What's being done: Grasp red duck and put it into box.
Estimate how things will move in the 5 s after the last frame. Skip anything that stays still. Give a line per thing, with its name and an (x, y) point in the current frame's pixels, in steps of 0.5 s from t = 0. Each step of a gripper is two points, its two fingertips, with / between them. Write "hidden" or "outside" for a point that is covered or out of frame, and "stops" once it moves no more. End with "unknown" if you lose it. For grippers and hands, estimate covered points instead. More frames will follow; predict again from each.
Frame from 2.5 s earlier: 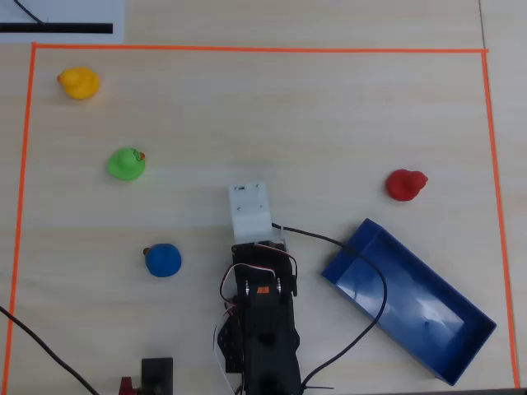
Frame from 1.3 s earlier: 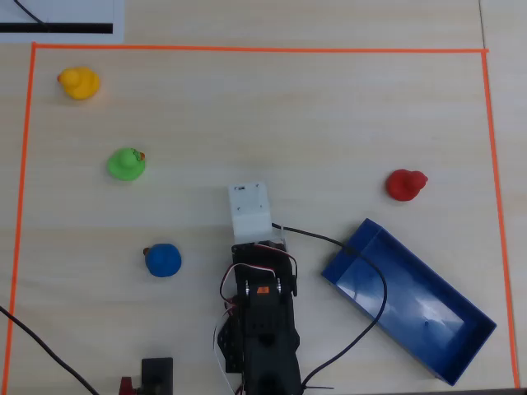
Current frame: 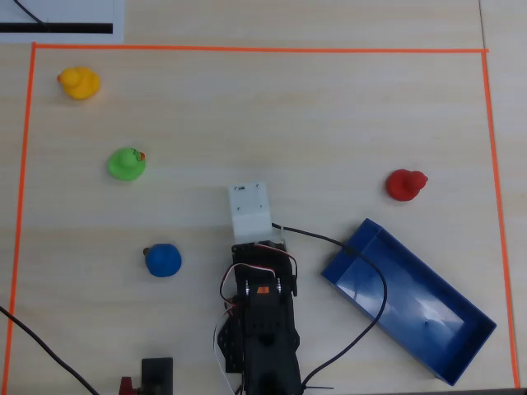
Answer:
gripper: (258, 246)/(258, 246) (258, 246)/(258, 246) (258, 246)/(257, 246) (259, 222)/(259, 222) (321, 119)/(313, 115) (468, 118)/(456, 101) (453, 168)/(439, 146) (437, 179)/(421, 158) (426, 187)/(408, 169) (421, 191)/(405, 176) (426, 188)/(412, 173)

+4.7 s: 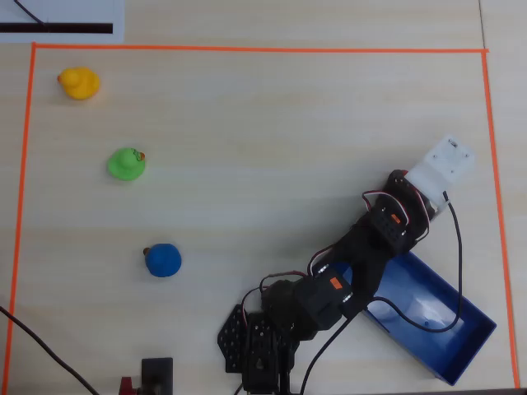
red rubber duck: (407, 185) hidden hidden hidden hidden hidden hidden hidden hidden (410, 293) (410, 293)
gripper: (422, 192)/(406, 177) (428, 187)/(422, 181) (439, 180)/(435, 175) (471, 230)/(467, 222) (452, 302)/(450, 294) (424, 310)/(420, 303) (429, 308)/(424, 298) (431, 308)/(425, 295) (391, 223)/(390, 222) (273, 222)/(273, 222) (260, 240)/(260, 240)

